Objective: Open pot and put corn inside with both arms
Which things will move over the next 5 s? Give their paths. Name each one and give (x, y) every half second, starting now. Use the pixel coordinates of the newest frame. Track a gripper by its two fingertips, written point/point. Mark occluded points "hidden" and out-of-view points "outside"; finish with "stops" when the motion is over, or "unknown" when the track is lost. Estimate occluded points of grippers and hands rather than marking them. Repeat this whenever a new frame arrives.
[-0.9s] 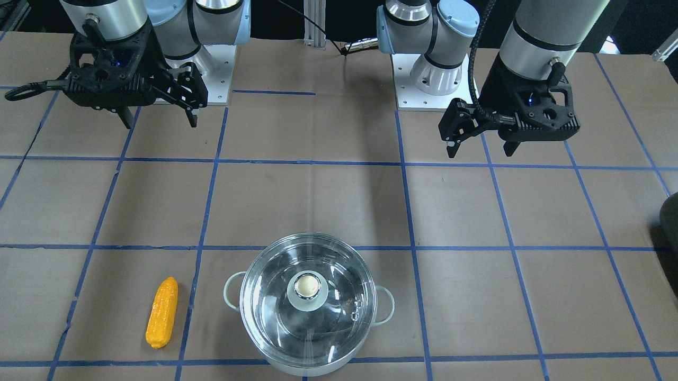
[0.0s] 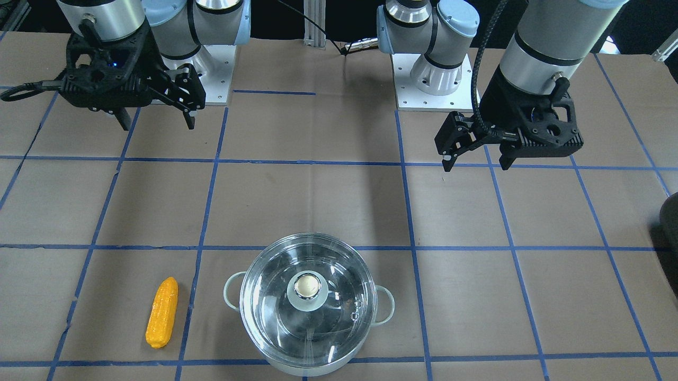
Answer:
yellow corn cob: (162, 312) (162, 312) (162, 312) (162, 312) (162, 312) (201, 311) (245, 310) (288, 309) (303, 317) stops
glass pot lid with knob: (307, 298) (307, 298) (307, 298) (308, 299) (310, 299) (363, 300) (421, 300) (480, 300) stops
robot's left gripper: (492, 177)/(439, 177) (391, 247)/(336, 249) (338, 280)/(287, 283) (331, 286)/(289, 290) (325, 288)/(299, 291) (399, 272)/(369, 274) (517, 280)/(491, 282) (496, 291)/(475, 293) (505, 286)/(469, 289) (508, 230)/(462, 234) (501, 168)/(447, 170)
robot's right gripper: (178, 130)/(118, 129) (123, 194)/(61, 190) (152, 284)/(103, 282) (176, 312)/(134, 310) (177, 314)/(149, 314) (168, 314)/(151, 314) (200, 293)/(179, 293) (299, 297)/(279, 299) (323, 310)/(305, 312) (319, 314)/(300, 316) (326, 302)/(280, 307)

